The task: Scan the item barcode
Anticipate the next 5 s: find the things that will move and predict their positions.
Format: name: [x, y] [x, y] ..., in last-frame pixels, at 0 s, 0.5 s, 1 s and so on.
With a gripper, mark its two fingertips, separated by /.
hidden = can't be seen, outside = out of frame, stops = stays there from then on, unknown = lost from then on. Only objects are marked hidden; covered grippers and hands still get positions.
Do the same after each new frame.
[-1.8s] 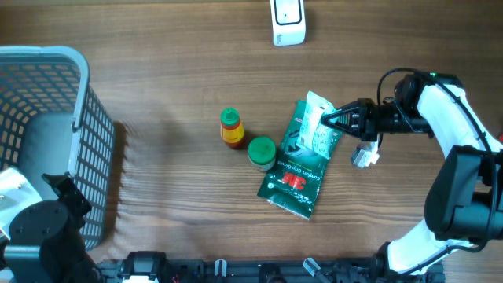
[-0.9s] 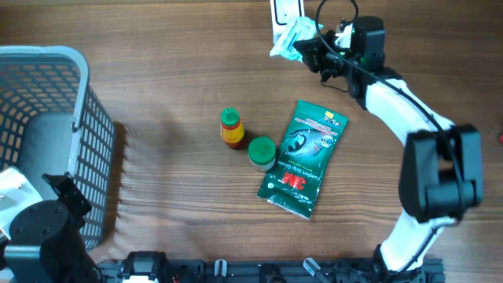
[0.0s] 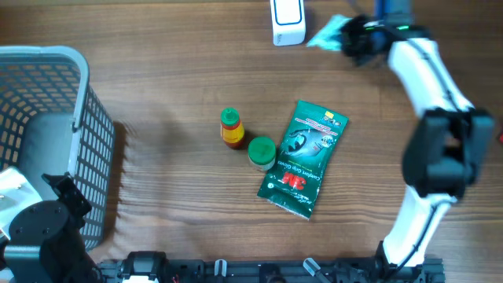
light blue wipes packet: [332, 34] [501, 118] [489, 132] stops
red sauce bottle with green cap: [232, 130] [232, 130] [232, 130] [232, 130] [232, 130] [233, 130] [301, 95] [360, 80] [403, 81] [398, 89] [370, 108]
robot's right gripper: [333, 40]/[334, 41] outside outside [290, 69]/[328, 79] [212, 90]/[249, 100] [223, 112]/[242, 114] [264, 83]/[278, 85] [365, 44]/[387, 47] [386, 48]/[407, 79] [385, 85]/[398, 100] [355, 125]/[376, 130]

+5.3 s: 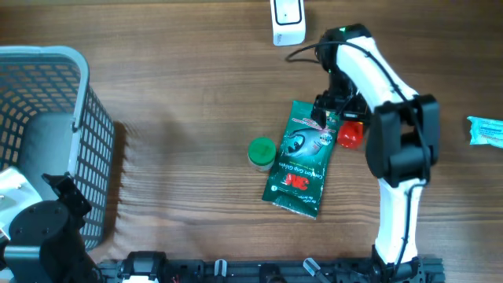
red sauce bottle with green cap: [354, 120] [354, 119] [353, 119] [358, 103] [339, 103] [331, 88] [327, 79] [324, 83] [315, 84] [307, 85] [300, 85]
green 3M gloves pack: [303, 159] [303, 159] [303, 158] [303, 158] [303, 158] [303, 158] [303, 158] [302, 159] [302, 164] [301, 169] [300, 173]
robot's right gripper: [327, 128]/[364, 134] [371, 88]/[395, 116] [344, 120]/[352, 132] [352, 115]/[363, 123] [336, 121]/[345, 120] [322, 52]/[344, 46] [320, 45]/[352, 36] [313, 78]/[340, 79] [323, 83]/[345, 94] [314, 90]/[327, 97] [294, 93]/[312, 94]

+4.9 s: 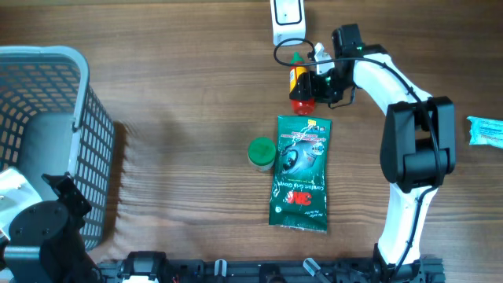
red sauce bottle with green cap: [300, 86] [297, 83] [294, 80] [281, 70] [305, 29] hidden hidden [479, 83] [492, 93] stops
robot's right gripper: [293, 96]/[310, 98] [286, 109]/[308, 103] [290, 102]/[309, 96] [285, 105]/[294, 99] [313, 13]/[335, 2] [299, 26]/[318, 14] [315, 33]/[334, 21] [467, 90]/[491, 97] outside [268, 124]/[293, 158] [249, 147]/[266, 171]

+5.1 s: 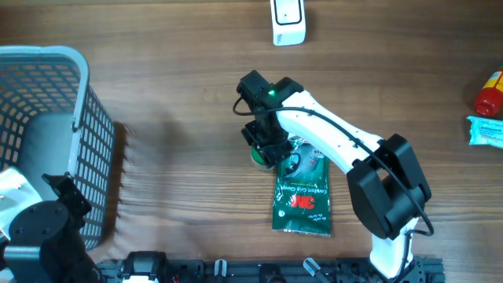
small jar with green lid: [264, 153] [282, 143] [280, 141] [278, 140] [277, 139] [277, 139] [277, 144] [285, 158] [289, 122] [288, 14] [288, 11]
green 3M gloves pack: [303, 178] [313, 181] stops
robot's right gripper: [254, 146]/[269, 165] [260, 134]/[296, 119] [274, 118]/[286, 153] [271, 133]/[286, 153] [252, 111]/[290, 124] [266, 132]/[293, 155] [265, 142]/[285, 155] [268, 152]/[289, 166] [269, 131]/[290, 139] [270, 3]/[294, 1] [278, 6]/[300, 6]

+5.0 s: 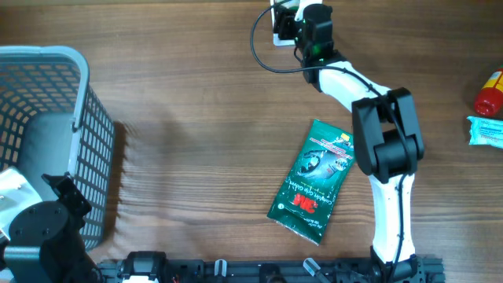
small jar with green lid: [288, 11] [467, 105] [475, 122] [481, 135] [481, 135] [481, 135] [481, 135] [481, 135] [481, 135] [481, 135] hidden
green 3M gloves pack: [315, 182] [315, 182] [315, 182] [315, 182] [314, 183] [311, 186] [307, 189] [294, 187] [297, 166] [297, 164] [328, 163]
robot's left gripper: outside/[44, 178] outside/[44, 178] outside/[44, 178] outside/[44, 178] outside/[44, 178] outside/[44, 178] outside/[44, 178] outside/[44, 178] [66, 170]/[121, 152] [210, 150]/[234, 168] [245, 169]/[264, 205]
robot's right gripper: [278, 6]/[300, 6] [455, 100]/[475, 117] outside [417, 92]/[458, 126] [356, 171]/[393, 197] [311, 168]/[330, 184] [332, 186]/[332, 186] [307, 185]/[307, 185] [311, 167]/[312, 168] [316, 159]/[316, 159] [323, 157]/[323, 157]

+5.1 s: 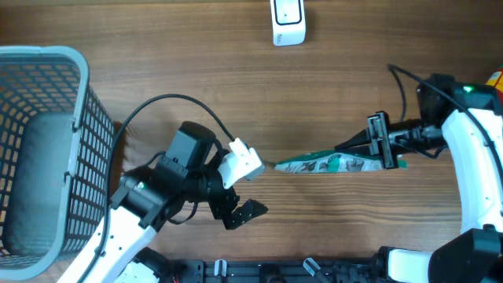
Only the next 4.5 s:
green 3M gloves pack: [336, 163] [313, 171] [306, 186] [306, 186] [298, 176] [285, 160] [274, 155] [270, 143] [262, 124] [242, 97]
robot's left gripper: [247, 172]/[265, 209] [244, 145]/[266, 182] [233, 136]/[263, 162] [217, 128]/[253, 136] [217, 127]/[253, 135] [213, 120]/[246, 124] [251, 134]/[259, 152] [254, 158]/[254, 158] [247, 109]/[247, 109] [221, 86]/[221, 85]
robot's right gripper: [337, 149]/[337, 150] [327, 150]/[327, 150] [349, 135]/[365, 152] [320, 176]/[343, 204] [316, 202]/[318, 205] [306, 161]/[307, 161] [293, 163]/[294, 162] [296, 148]/[298, 147] [318, 141]/[347, 162] [297, 127]/[330, 121]

